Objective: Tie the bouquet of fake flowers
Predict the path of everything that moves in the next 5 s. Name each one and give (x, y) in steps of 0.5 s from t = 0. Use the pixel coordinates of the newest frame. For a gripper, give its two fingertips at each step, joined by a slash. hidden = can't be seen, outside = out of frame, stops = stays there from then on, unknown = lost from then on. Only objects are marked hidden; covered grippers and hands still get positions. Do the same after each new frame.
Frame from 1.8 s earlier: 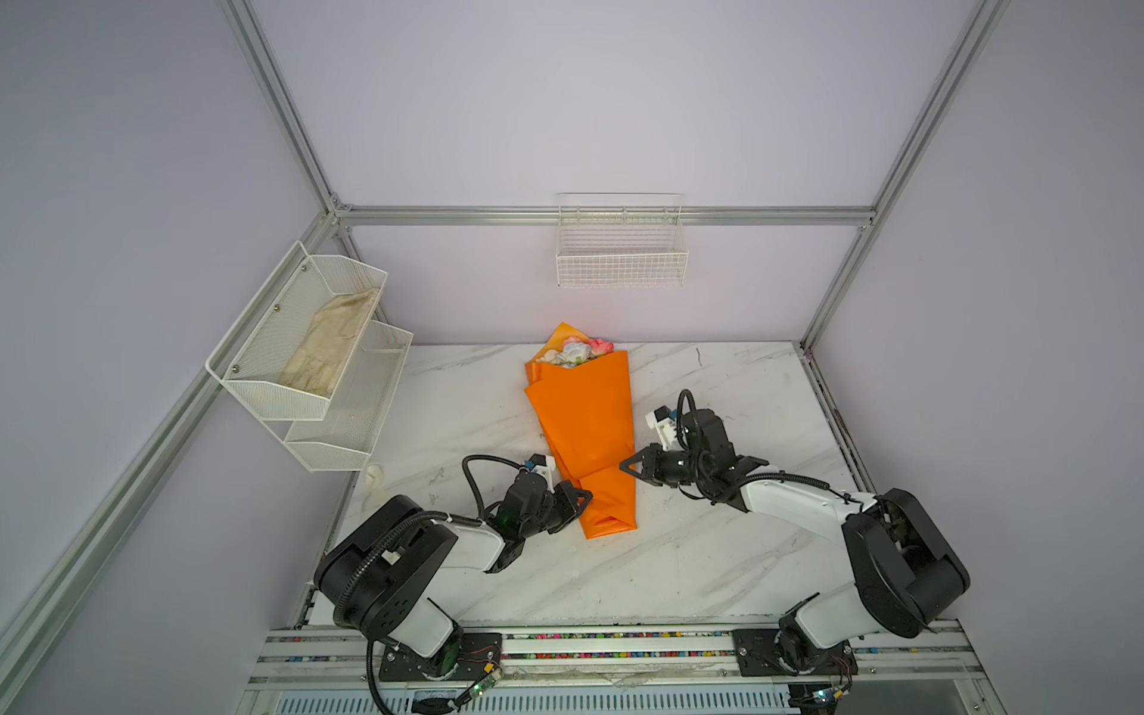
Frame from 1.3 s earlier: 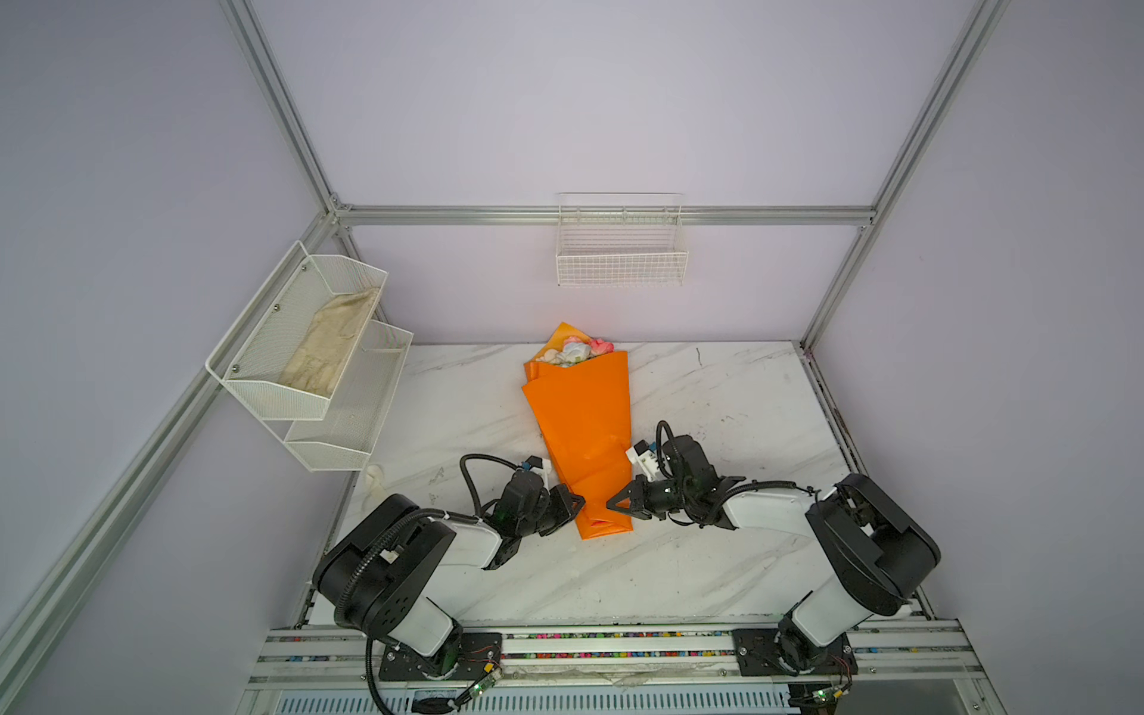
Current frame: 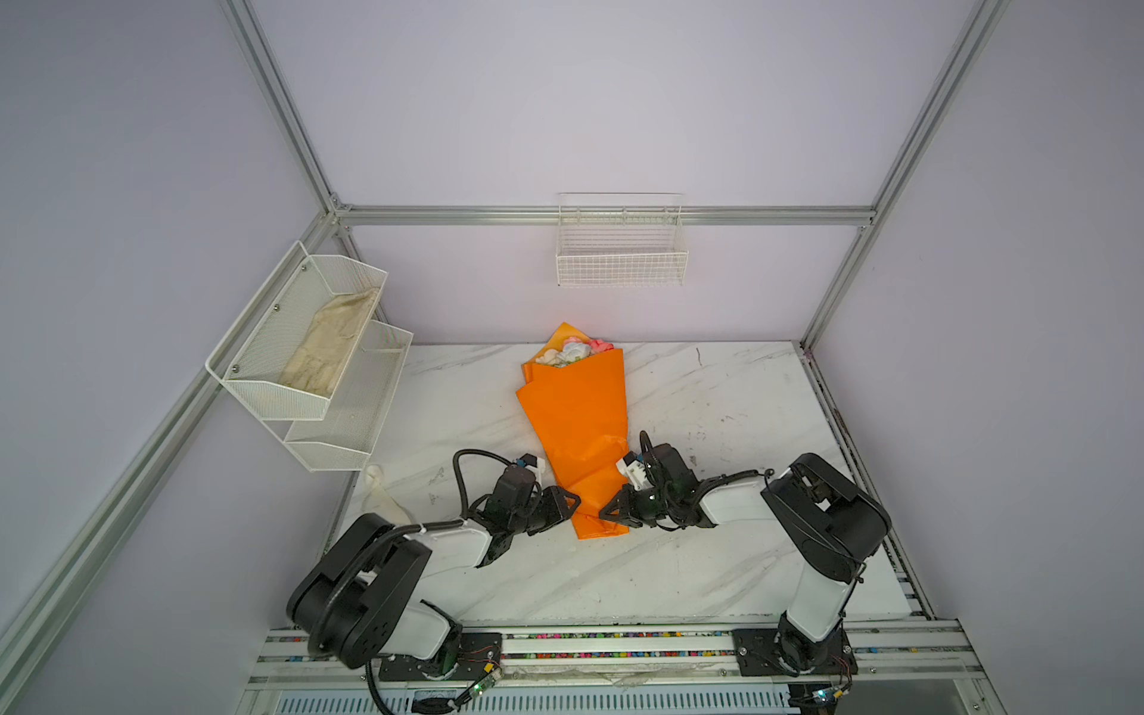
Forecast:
orange-wrapped flower bouquet: (581, 424) (581, 424) (584, 424) (584, 424) (584, 424) (584, 424) (584, 424) (584, 424) (584, 424) (595, 421) (622, 413)
robot's left gripper: (569, 506)/(580, 500) (574, 474)/(584, 469) (592, 488)/(599, 484) (589, 493)/(595, 489) (588, 495)/(594, 493) (588, 495)/(593, 493) (585, 493)/(598, 488) (537, 472)/(568, 455) (548, 461)/(565, 446) (566, 447)/(570, 444) (601, 440)/(602, 439)
robot's right gripper: (600, 516)/(603, 517) (600, 516)/(603, 517) (616, 482)/(620, 485) (612, 438)/(615, 440) (618, 406)/(621, 408) (623, 369)/(626, 372) (638, 364)/(646, 370) (637, 411)/(649, 420) (618, 428)/(631, 437) (612, 425)/(619, 431) (643, 425)/(646, 428)

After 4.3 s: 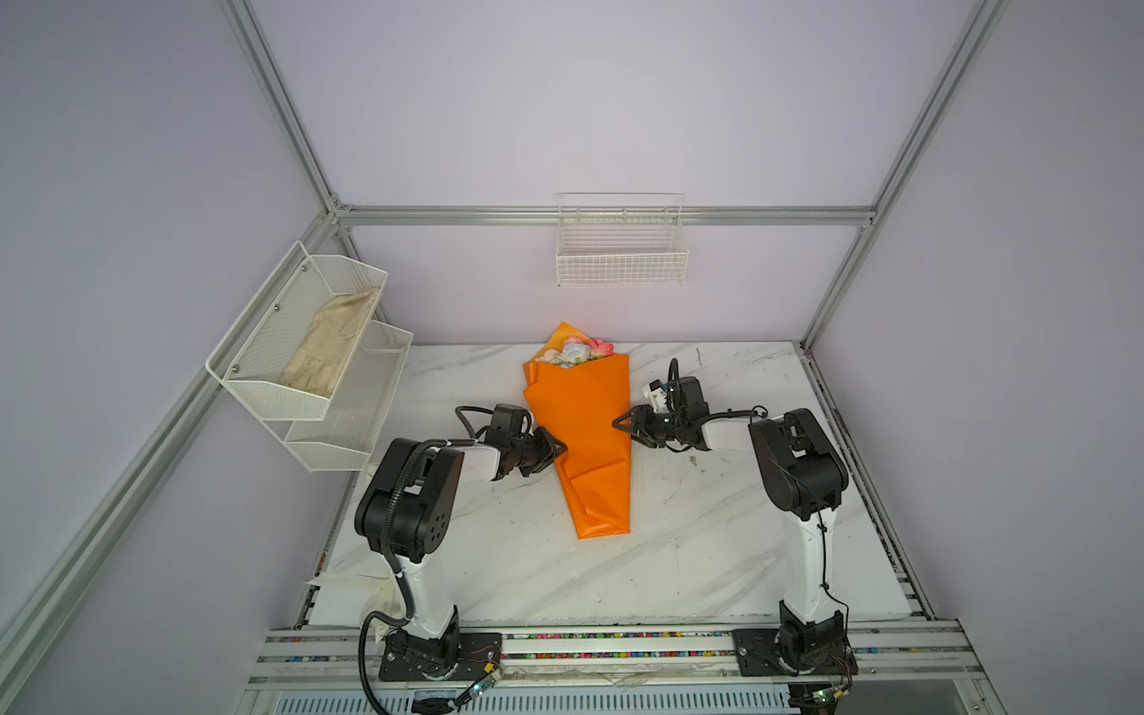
orange-wrapped flower bouquet: (584, 424) (611, 416) (638, 409) (646, 405) stops
cream ribbon: (390, 534) (390, 534) (390, 534) (390, 534) (390, 534) (390, 534) (390, 534) (390, 534) (391, 535) (410, 539) (458, 540)
robot's left gripper: (560, 454)/(567, 447) (583, 441)/(585, 440) (616, 431)/(616, 431) (624, 418)/(626, 416) (606, 415)/(621, 401) (586, 424)/(605, 411) (454, 463)/(484, 447) (401, 546)/(437, 516) (400, 542)/(426, 512) (447, 514)/(450, 511) (563, 503)/(564, 503)
robot's right gripper: (612, 425)/(623, 433) (626, 426)/(630, 430) (663, 423)/(666, 426) (673, 405)/(676, 408) (687, 395)/(697, 405) (700, 394)/(711, 405) (673, 392)/(688, 398) (669, 400)/(685, 406) (668, 401)/(684, 408) (669, 404)/(686, 411) (674, 421)/(687, 427)

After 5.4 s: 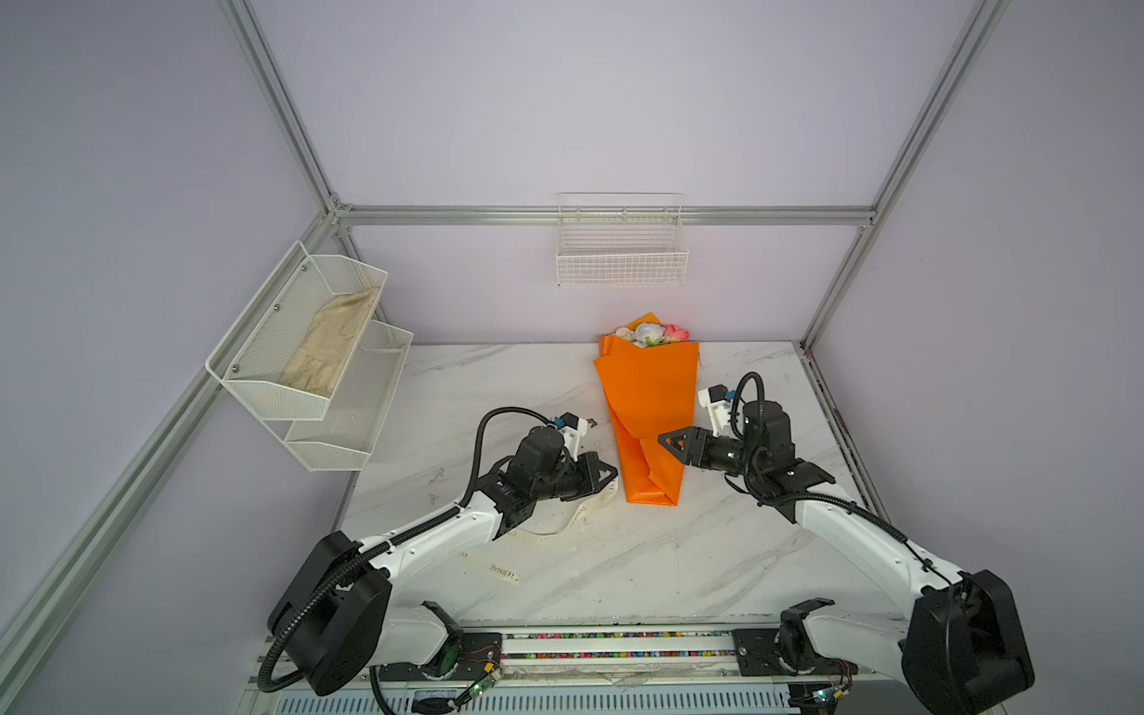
cream ribbon: (533, 533) (542, 525) (539, 521) (537, 517) (546, 507) (574, 495) (646, 473) (698, 460) (682, 485) (667, 509) (667, 509)
robot's left gripper: (617, 473)/(617, 473) (624, 453)/(624, 453) (604, 453)/(604, 453) (609, 441)/(610, 441) (602, 436)/(603, 436) (581, 432)/(581, 432) (592, 413)/(592, 413) (552, 453)/(589, 444) (564, 505)/(596, 492) (591, 502)/(613, 489) (594, 498)/(618, 486)
robot's right gripper: (658, 440)/(669, 442) (601, 506)/(613, 490) (608, 484)/(622, 464) (567, 507)/(581, 488) (573, 497)/(574, 496) (668, 429)/(669, 429) (747, 370)/(748, 370) (783, 372)/(784, 372) (731, 388)/(732, 388) stops

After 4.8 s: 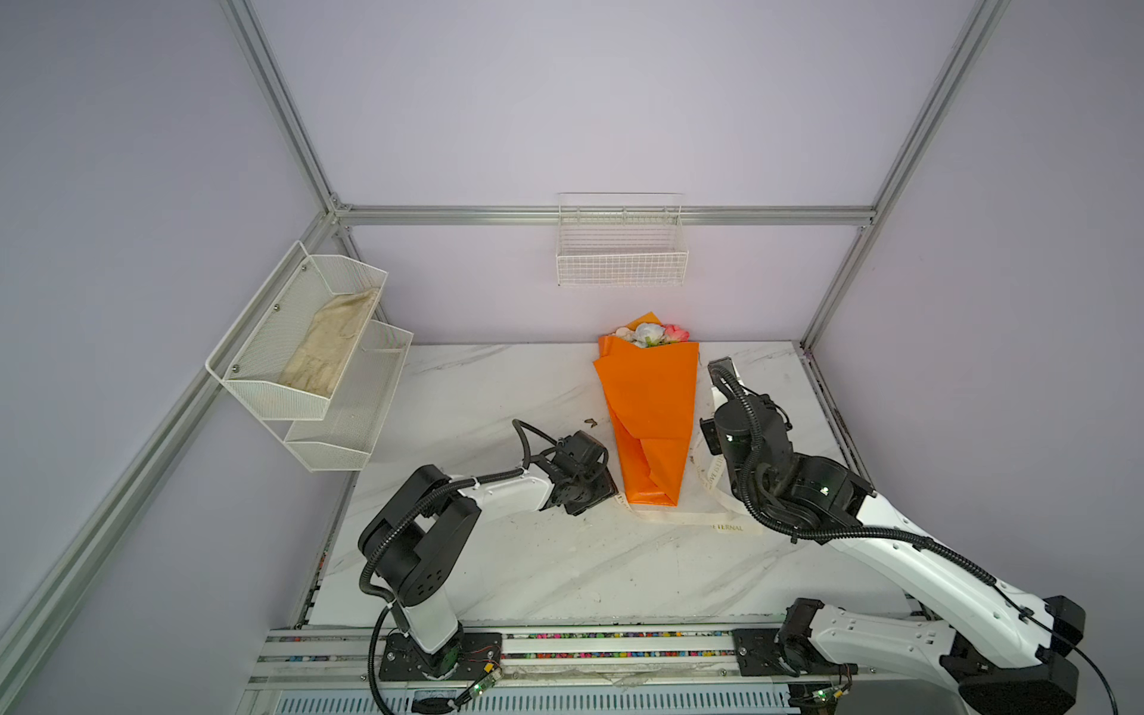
cream ribbon: (667, 509) (667, 509) (667, 509) (653, 515) (639, 520) (626, 526) (623, 525) (620, 524) (615, 520) (629, 509) (635, 504)
robot's left gripper: (593, 500)/(616, 488) (604, 491)/(621, 483) (612, 488)/(616, 487) (584, 436)/(585, 436) (455, 442)/(456, 441) (438, 454)/(438, 454) (433, 455)/(434, 454) (435, 456)/(436, 455) (438, 455)/(439, 455) (422, 457)/(423, 457) (421, 471)/(421, 471)
robot's right gripper: (729, 391)/(730, 391) (728, 393)/(729, 392) (728, 396)/(729, 396) (784, 387)/(786, 387) (647, 474)/(651, 469) (706, 447)/(732, 458) (703, 493)/(724, 517) (714, 482)/(730, 507) (749, 465)/(749, 466) (867, 438)/(867, 439) (875, 442)/(876, 443)

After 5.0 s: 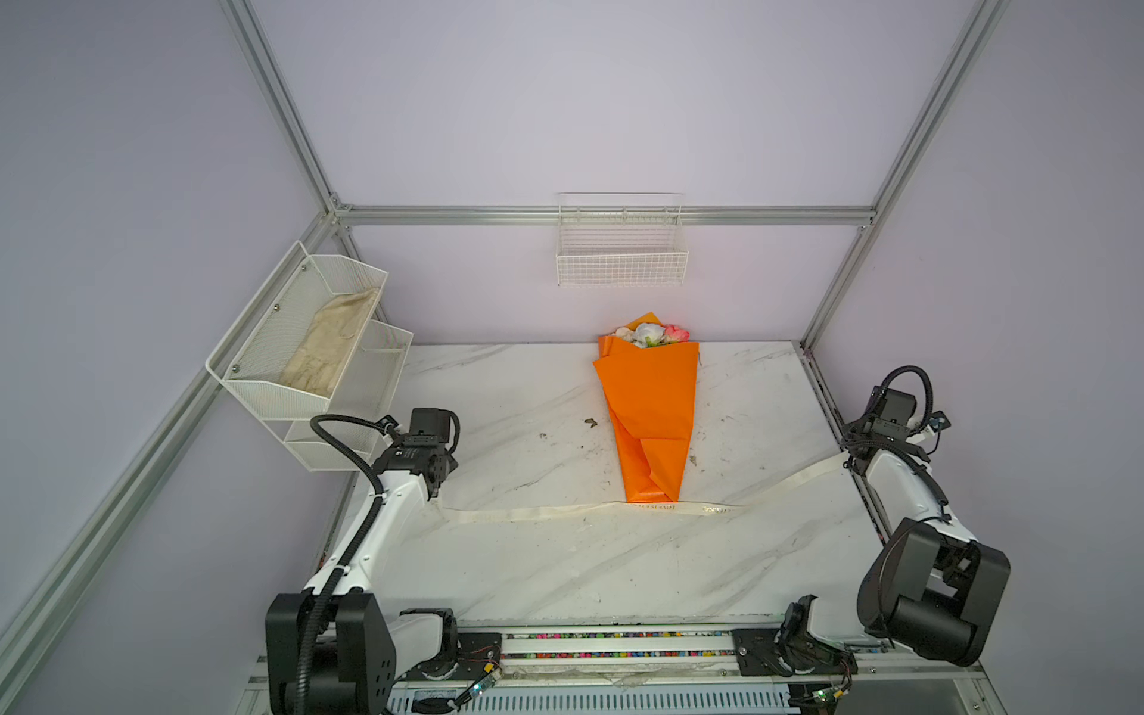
orange-wrapped flower bouquet: (651, 400) (651, 400) (651, 400) (651, 400) (651, 400) (651, 400) (651, 400) (649, 400) (645, 404) (639, 414) (626, 440)
cream ribbon: (635, 504) (624, 504) (610, 500) stops
robot's left gripper: (421, 471)/(422, 471) (403, 475)/(404, 475) (381, 451)/(382, 451) (392, 455)/(425, 450) (522, 418)/(557, 406) (588, 420)/(613, 403) (615, 402)/(632, 385) (627, 396)/(631, 391) (630, 384)/(630, 383) (622, 386)/(623, 386) (601, 421)/(602, 421)
robot's right gripper: (875, 442)/(876, 443) (855, 438)/(856, 439) (849, 447)/(850, 448) (838, 427)/(853, 442) (723, 399)/(737, 410) (680, 397)/(692, 409) (672, 387)/(683, 399) (666, 383)/(671, 392) (669, 388)/(669, 389) (666, 386)/(666, 387) (650, 417)/(650, 418)

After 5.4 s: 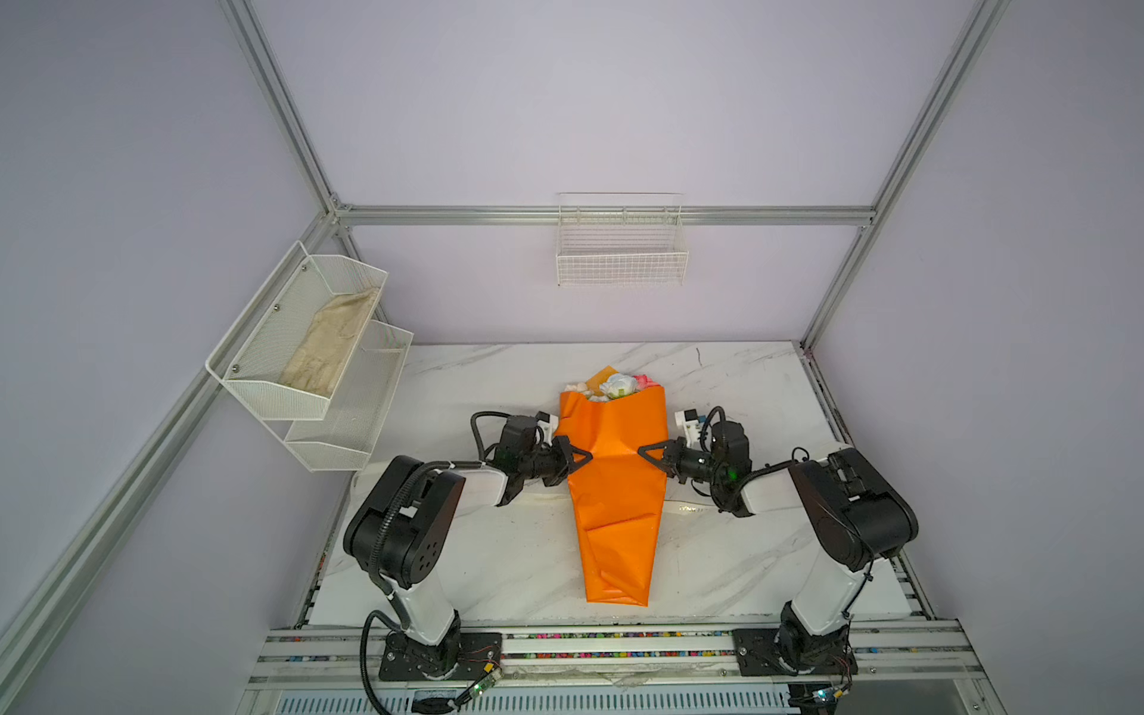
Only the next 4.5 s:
orange-wrapped flower bouquet: (615, 479) (613, 475) (618, 468) (622, 461) (617, 473) (617, 472) (618, 468) (623, 462) stops

